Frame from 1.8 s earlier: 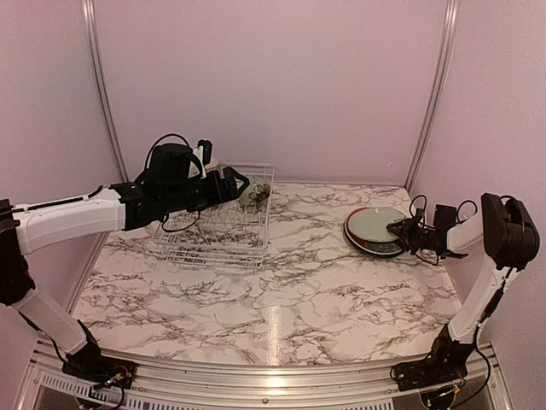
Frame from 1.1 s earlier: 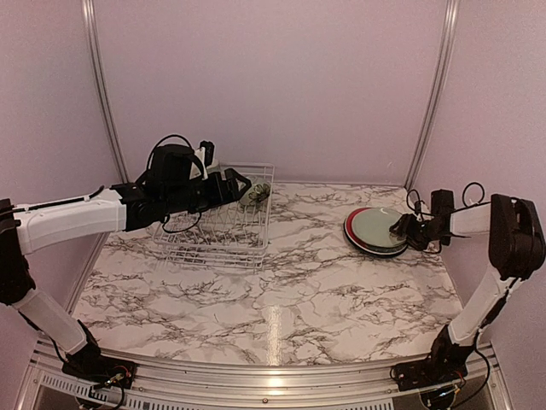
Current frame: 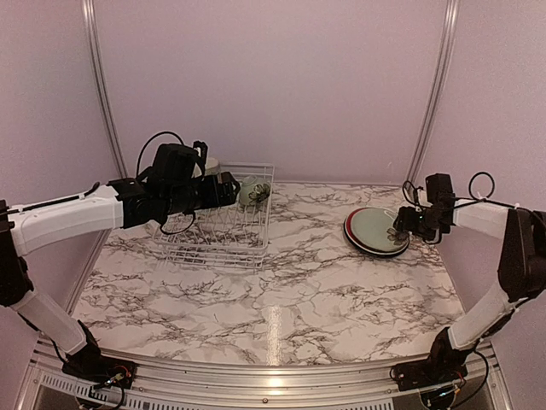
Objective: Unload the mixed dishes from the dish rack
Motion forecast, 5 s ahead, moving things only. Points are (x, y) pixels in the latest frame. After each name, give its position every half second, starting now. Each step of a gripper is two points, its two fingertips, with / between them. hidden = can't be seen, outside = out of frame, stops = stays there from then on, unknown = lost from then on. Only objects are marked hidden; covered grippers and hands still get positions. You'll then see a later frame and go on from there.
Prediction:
cream mug with coral pattern: (210, 184) (210, 184) (210, 184) (210, 184) (210, 184) (210, 184) (210, 184) (208, 184) (216, 162) (239, 153) (246, 153)
robot's left gripper: (206, 193)/(239, 186) (199, 176)/(230, 169) (195, 156)/(226, 152) (191, 168)/(220, 166) (192, 172)/(219, 171) (196, 170)/(217, 170) (196, 170)/(219, 170) (196, 170)/(219, 170) (195, 141)/(220, 138) (222, 152)/(232, 133) (235, 167)/(226, 141)
robot's right gripper: (394, 225)/(414, 232) (387, 218)/(407, 225) (386, 220)/(405, 227) (385, 219)/(404, 226) (383, 219)/(403, 226) (381, 221)/(400, 229) (381, 219)/(399, 227) (381, 218)/(400, 226) (379, 216)/(397, 224) (330, 205)/(350, 207) (276, 186)/(295, 182)

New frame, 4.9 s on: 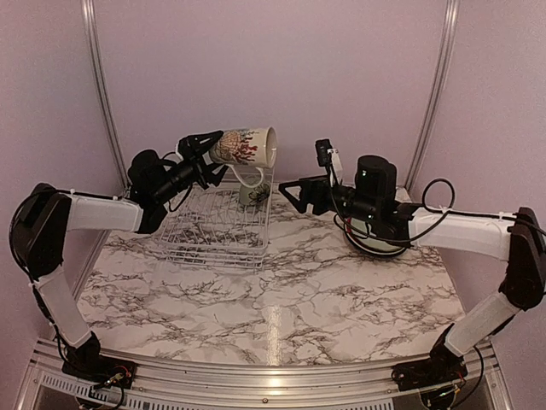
cream mug with coral pattern: (244, 149) (258, 179) (258, 189) (265, 189) (269, 189) (279, 189) (316, 167) (326, 199) (328, 226) (330, 234) (333, 235)
robot's left gripper: (231, 159)/(223, 134) (251, 197)/(243, 170) (243, 196)/(235, 170) (252, 199)/(245, 173) (256, 200)/(248, 174) (261, 207)/(254, 181) (246, 208)/(239, 180) (220, 175)/(224, 152) (209, 187)/(224, 168) stops
robot's right gripper: (280, 188)/(299, 184) (266, 193)/(280, 191) (281, 202)/(299, 200) (272, 212)/(282, 213) (277, 209)/(279, 210) (286, 214)/(288, 215) (321, 186)/(323, 187) (333, 215)/(337, 216) (332, 241)/(336, 240) (338, 248)/(343, 247) (339, 248)/(345, 246)

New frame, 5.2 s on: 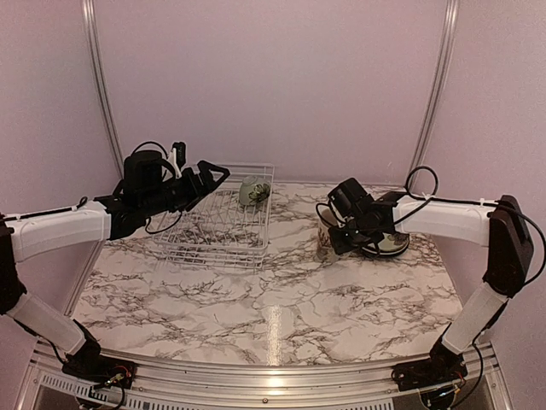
white wire dish rack: (218, 218) (218, 218) (218, 218) (218, 218) (218, 218) (218, 218) (218, 218) (218, 218) (217, 218) (214, 220) (210, 228)
robot's left gripper: (209, 189)/(229, 173) (214, 186)/(241, 177) (214, 192)/(244, 191) (214, 204)/(240, 205) (213, 219)/(236, 221) (220, 221)/(233, 223) (217, 222)/(234, 223) (220, 221)/(231, 220) (221, 228)/(225, 228) (222, 229)/(222, 229) (216, 239)/(216, 240)
robot's right gripper: (336, 244)/(348, 241) (328, 219)/(357, 213) (320, 208)/(350, 203) (308, 205)/(337, 200) stops

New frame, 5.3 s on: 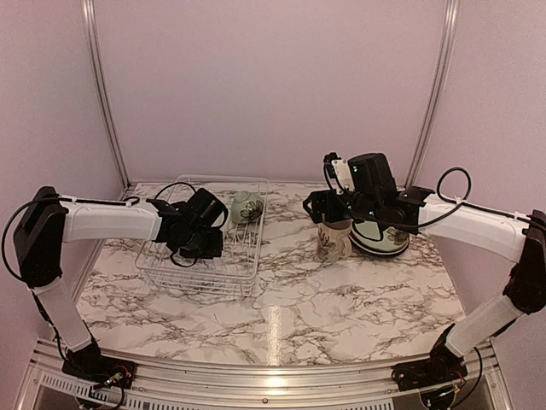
small green flower bowl: (247, 208) (246, 213) (246, 213) (246, 213) (246, 213) (246, 213) (246, 213) (246, 213) (245, 212) (230, 201) (224, 187)
robot's left gripper: (213, 251)/(213, 251) (211, 259)/(214, 259) (197, 247)/(214, 248) (204, 194)/(238, 193) (223, 195)/(252, 192) (230, 202)/(254, 197) (232, 203)/(252, 199) (234, 203)/(249, 200) (232, 203)/(247, 200) (213, 189)/(228, 184) (206, 179)/(218, 170)
robot's right gripper: (304, 205)/(332, 201) (304, 208)/(333, 204) (305, 208)/(334, 204) (305, 208)/(333, 204) (308, 204)/(338, 200) (309, 204)/(339, 200) (310, 207)/(339, 203) (310, 207)/(339, 203) (310, 207)/(339, 203) (310, 207)/(339, 203) (277, 183)/(303, 183)

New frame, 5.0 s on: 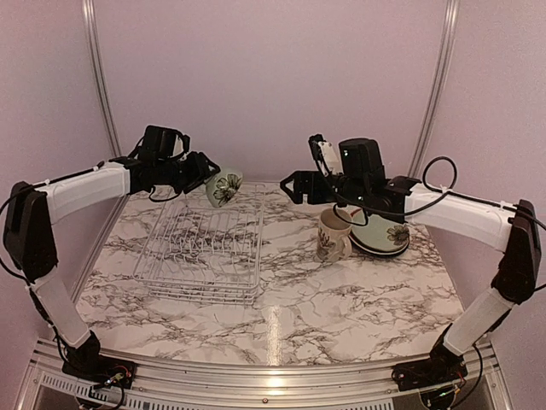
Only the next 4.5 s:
small green flower bowl: (224, 187) (230, 186) (236, 188) (249, 188) (303, 212) (370, 277) (391, 272) (386, 268) stops
robot's left gripper: (205, 179)/(218, 169) (213, 182)/(222, 169) (221, 184)/(228, 170) (221, 183)/(230, 165) (190, 173)/(211, 156) (191, 179)/(214, 164) (189, 188)/(212, 175) (190, 187)/(212, 173) (187, 184)/(210, 172) (124, 129)/(147, 116)
robot's right gripper: (281, 186)/(307, 185) (242, 180)/(255, 189) (235, 178)/(240, 184) (239, 178)/(240, 179) (296, 214)/(297, 214) (356, 288)/(358, 287) (374, 268)/(376, 268) (366, 273)/(377, 272) (367, 238)/(392, 237) (405, 151)/(436, 155)

